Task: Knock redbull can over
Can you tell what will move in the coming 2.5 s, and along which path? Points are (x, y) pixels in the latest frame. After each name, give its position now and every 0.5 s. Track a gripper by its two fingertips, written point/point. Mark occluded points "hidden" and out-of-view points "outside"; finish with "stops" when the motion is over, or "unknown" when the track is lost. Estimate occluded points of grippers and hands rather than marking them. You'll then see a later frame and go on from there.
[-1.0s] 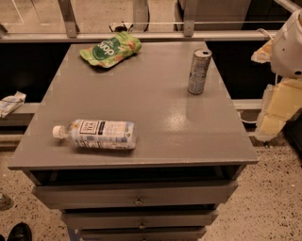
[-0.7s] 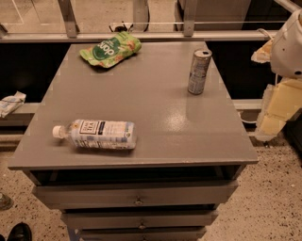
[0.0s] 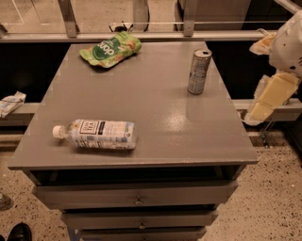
silver and blue Red Bull can: (199, 72) (199, 72) (199, 72) (196, 71) (170, 80) (146, 89)
robot gripper: (248, 121)/(252, 49) (226, 112)/(234, 51) (204, 103)/(217, 53) (183, 96)/(200, 54) (159, 93)/(182, 52) (143, 92)/(170, 51)

